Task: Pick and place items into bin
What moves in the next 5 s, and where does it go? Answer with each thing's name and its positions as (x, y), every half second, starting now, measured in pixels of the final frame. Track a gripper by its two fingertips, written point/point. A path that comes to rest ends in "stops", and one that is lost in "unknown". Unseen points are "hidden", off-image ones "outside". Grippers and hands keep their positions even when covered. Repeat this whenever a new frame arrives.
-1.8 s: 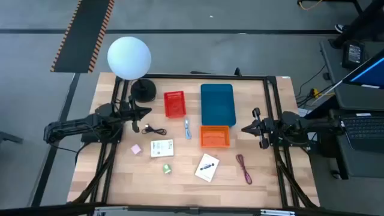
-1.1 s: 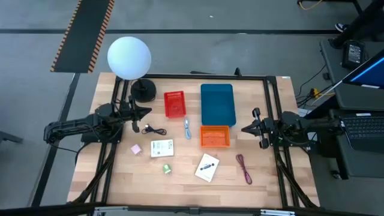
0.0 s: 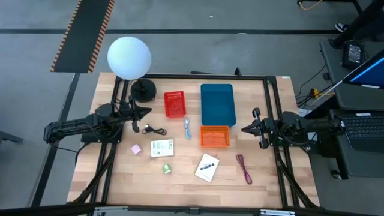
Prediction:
robot's left gripper: (152, 110)/(152, 110) (152, 110)/(152, 110) (152, 110)/(152, 110) (152, 110)/(152, 110) (152, 110)/(152, 110) (152, 110)/(152, 110) (152, 110)/(152, 111) (152, 115)/(152, 116) (152, 111)/(152, 111) (155, 107)/(155, 107) (163, 108)/(163, 108)
robot's right gripper: (242, 130)/(242, 130) (242, 130)/(242, 130) (242, 130)/(242, 130) (242, 130)/(242, 130) (242, 130)/(242, 130) (242, 130)/(242, 130) (242, 127)/(242, 127) (242, 123)/(242, 123) (242, 115)/(242, 115) (235, 110)/(235, 110) (232, 111)/(232, 111)

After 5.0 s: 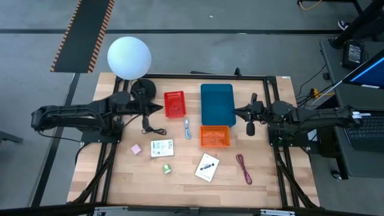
black coiled cable: (154, 130) (154, 130) (154, 130) (154, 130) (154, 130) hidden hidden hidden hidden (158, 125) (159, 123)
robot's left gripper: (163, 108)/(163, 108) (163, 115)/(163, 115) (161, 121)/(161, 121) (160, 120)/(160, 123) (158, 126)/(158, 133) (153, 128)/(153, 135) (152, 128)/(152, 134) (152, 129)/(152, 132) (150, 127)/(149, 129) (155, 126)/(154, 127) (160, 123)/(160, 124)
robot's right gripper: (232, 111)/(232, 111) (224, 115)/(224, 115) (211, 119)/(211, 119) (208, 118)/(208, 118) stops

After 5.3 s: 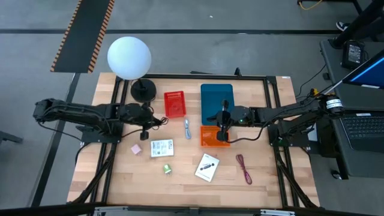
black coiled cable: (160, 122) (162, 122) (162, 116) (167, 107) (171, 99) (174, 101) (175, 103) stops
robot's left gripper: (162, 123)/(162, 124) (165, 122)/(165, 123) (166, 116)/(166, 117) (171, 107)/(171, 108) (171, 102)/(172, 103) (173, 105)/(174, 106) (173, 105)/(175, 106) (173, 104)/(175, 105) (174, 102)/(177, 104) (174, 100)/(176, 103) (170, 104)/(171, 107)

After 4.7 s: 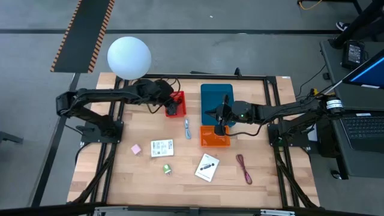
robot's left gripper: (174, 100)/(177, 103) (168, 111)/(168, 112) (167, 121)/(167, 121) (167, 130)/(167, 130) (167, 130)/(167, 130) (163, 133)/(163, 133) (158, 146)/(158, 146) (153, 156)/(152, 159) (146, 151)/(144, 157) (143, 148)/(137, 158) (138, 144)/(133, 153)

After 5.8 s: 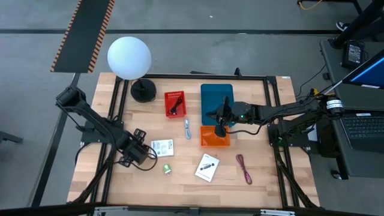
pink charger plug: hidden hidden hidden hidden (161, 141) (169, 136) (172, 122) (176, 121) (187, 121) (195, 125) (201, 130)
robot's left gripper: (140, 145)/(135, 155) (139, 144)/(134, 153) (138, 146)/(135, 152) (149, 145)/(147, 152) (165, 138)/(163, 146) (172, 132)/(171, 140) (175, 119)/(175, 127) (177, 119)/(177, 126) (191, 120)/(191, 128) (203, 126)/(202, 133) (210, 132)/(208, 140)
robot's right gripper: (205, 115)/(205, 115) (205, 115)/(205, 114) (205, 115)/(205, 114) (205, 114)/(205, 114) (205, 114)/(205, 114) (205, 118)/(205, 118) (205, 117)/(205, 117) (205, 117)/(205, 117) (206, 114)/(206, 114) (210, 107)/(210, 107) (210, 107)/(210, 107)

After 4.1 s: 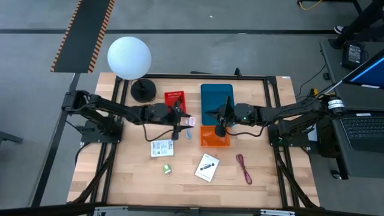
pink charger plug: (190, 121) (196, 126) (203, 131) (209, 135) (214, 136) (219, 136) stops
robot's left gripper: (194, 118)/(193, 126) (206, 128)/(204, 135) (210, 132)/(209, 140) (210, 133)/(208, 141) (209, 132)/(208, 141) (209, 130)/(208, 137) (195, 131)/(194, 132) (184, 127)/(184, 127) (184, 127)/(184, 127) (184, 124)/(184, 125) (184, 123)/(184, 123)
robot's right gripper: (207, 112)/(207, 112) (210, 107)/(210, 107) (210, 107)/(210, 107) (210, 107)/(210, 107) (210, 107)/(210, 107) (210, 107)/(210, 107) (210, 113)/(210, 113) (217, 122)/(217, 122) (234, 137)/(234, 137) (247, 161)/(247, 161) (248, 169)/(250, 168)

